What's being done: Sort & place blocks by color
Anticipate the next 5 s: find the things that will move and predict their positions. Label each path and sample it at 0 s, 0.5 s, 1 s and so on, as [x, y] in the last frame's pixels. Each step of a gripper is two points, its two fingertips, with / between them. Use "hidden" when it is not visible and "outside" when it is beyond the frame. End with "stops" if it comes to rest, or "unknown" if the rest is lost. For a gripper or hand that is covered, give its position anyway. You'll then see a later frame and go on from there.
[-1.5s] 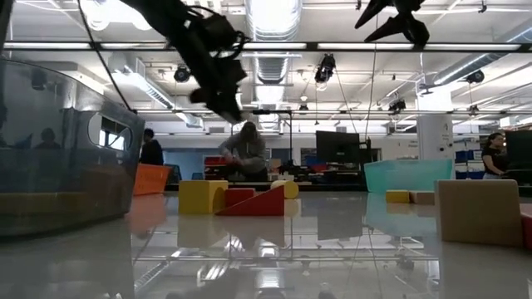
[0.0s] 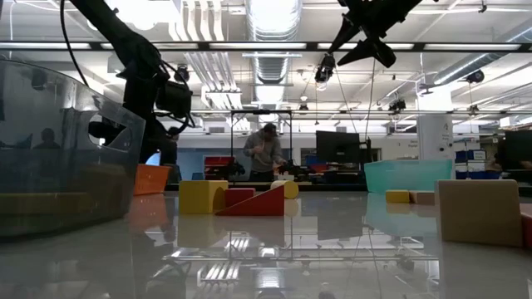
robot's left gripper: [119, 174]/[129, 177] [120, 167]/[136, 170] [178, 104]/[191, 98] [205, 66]/[211, 51] [202, 47]/[206, 29] [204, 53]/[209, 35] [204, 54]/[209, 37] [206, 59]/[211, 42] [212, 32]/[216, 10] outside outside
robot's right gripper: [329, 55]/[337, 65] [328, 51]/[336, 63] [325, 39]/[332, 54] [305, 79]/[318, 92] [286, 134]/[301, 142] [281, 170]/[296, 175] [282, 196]/[299, 199] [283, 174]/[294, 177] [286, 77]/[294, 85] [270, 0]/[274, 13] outside

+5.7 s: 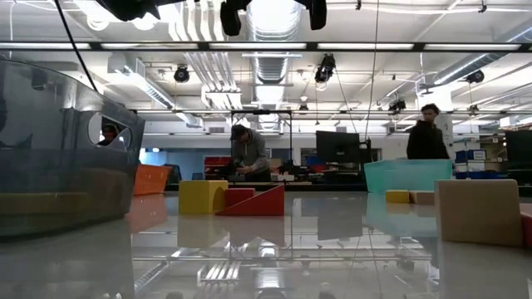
yellow cylinder block: hidden hidden hidden [183, 2] [111, 4] [21, 6] [30, 88] [8, 119] [5, 140] [6, 179] [12, 196]
robot's left gripper: outside outside outside [212, 16]/outside outside [22, 27]/outside [32, 110]/[3, 97] [15, 140]/outside [16, 152]/outside [16, 153]/outside [44, 52]/[8, 13]
robot's right gripper: outside outside outside/[278, 25] [301, 5]/[306, 29] [301, 7]/[306, 30] [307, 18]/[312, 39] [313, 22]/[318, 44] [316, 27]/[321, 48] [316, 25]/[321, 47] [316, 23]/[322, 46] [315, 15]/[325, 43]

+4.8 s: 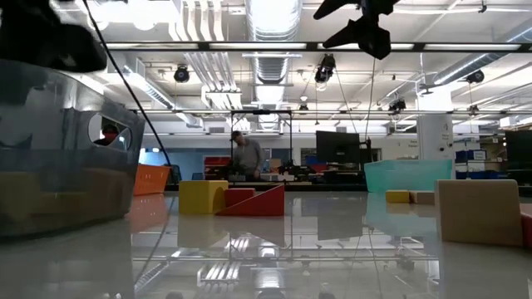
small tan wooden block: [425, 198] [425, 198] [425, 198] [425, 198] [425, 198] [425, 196] [423, 185] [415, 163] [378, 110] [334, 49] [299, 1]
flat yellow block: [397, 196] [397, 196] [397, 196] [397, 196] [397, 196] [397, 196] [393, 196] [387, 196] stops
robot's left gripper: [10, 99]/outside [139, 36]/[133, 12] [194, 14]/outside [199, 30]/[203, 19] [198, 35]/[203, 27] [198, 34]/[202, 27] [198, 34]/[203, 27] [203, 28]/[208, 19] outside outside outside
robot's right gripper: [316, 20]/[324, 45] [317, 17]/[330, 45] [363, 64]/[387, 83] [421, 132]/[452, 135] [405, 174]/[435, 174] [417, 189]/[447, 186] [418, 200]/[442, 199] [419, 178]/[425, 179] [340, 75]/[344, 80] outside/[293, 5] outside/[293, 3]

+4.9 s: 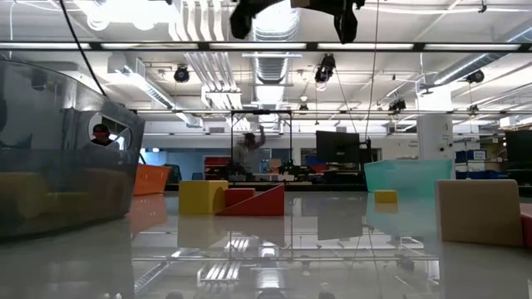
small tan wooden block: [299, 1] hidden hidden [254, 42] [215, 79] [150, 140] [145, 154] hidden hidden hidden hidden
robot's left gripper: outside outside outside [287, 6]/[289, 1] [215, 97]/[218, 95] [156, 141]/[159, 141] [146, 157]/[149, 157] [141, 157]/[148, 158] [149, 135]/[157, 135] [178, 91]/[184, 88] [188, 82]/[194, 77]
robot's right gripper: outside/[293, 3] outside/[293, 3] outside/[294, 6] outside/[305, 19] outside/[316, 12] outside/[316, 11] outside/[316, 13] outside/[316, 15] [310, 6]/[316, 26] [341, 98]/[359, 109] [380, 156]/[399, 156]

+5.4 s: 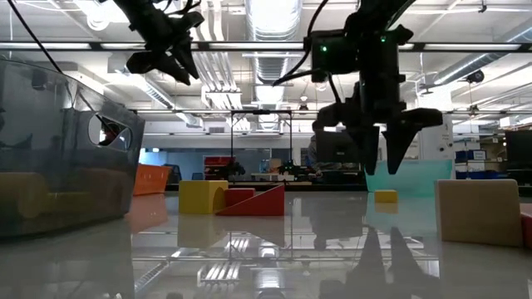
flat yellow block: [386, 196] [386, 196] [386, 196] [390, 196] [345, 149] [276, 44] hidden hidden hidden hidden hidden
robot's left gripper: [188, 82]/[194, 77] [187, 82]/[193, 78] [187, 82]/[193, 78] [187, 82]/[193, 78] [190, 78]/[196, 74] [223, 18]/[225, 7] outside outside outside outside outside
robot's right gripper: [372, 173]/[391, 173] [371, 184]/[400, 184] [368, 193]/[399, 195] [381, 199]/[396, 200] [333, 155]/[345, 163] [268, 17]/[269, 36] outside outside outside outside outside

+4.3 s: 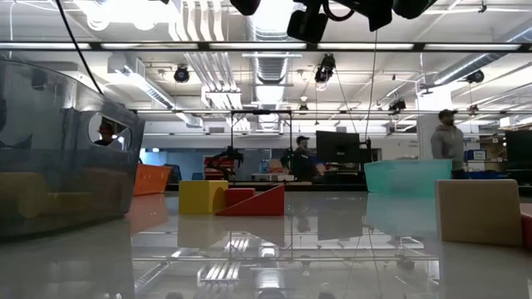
flat yellow block: hidden hidden hidden hidden hidden hidden hidden [199, 2] [111, 26] [13, 42] hidden
robot's left gripper: outside outside outside outside outside outside outside outside [121, 23]/[114, 14] [6, 42]/outside outside

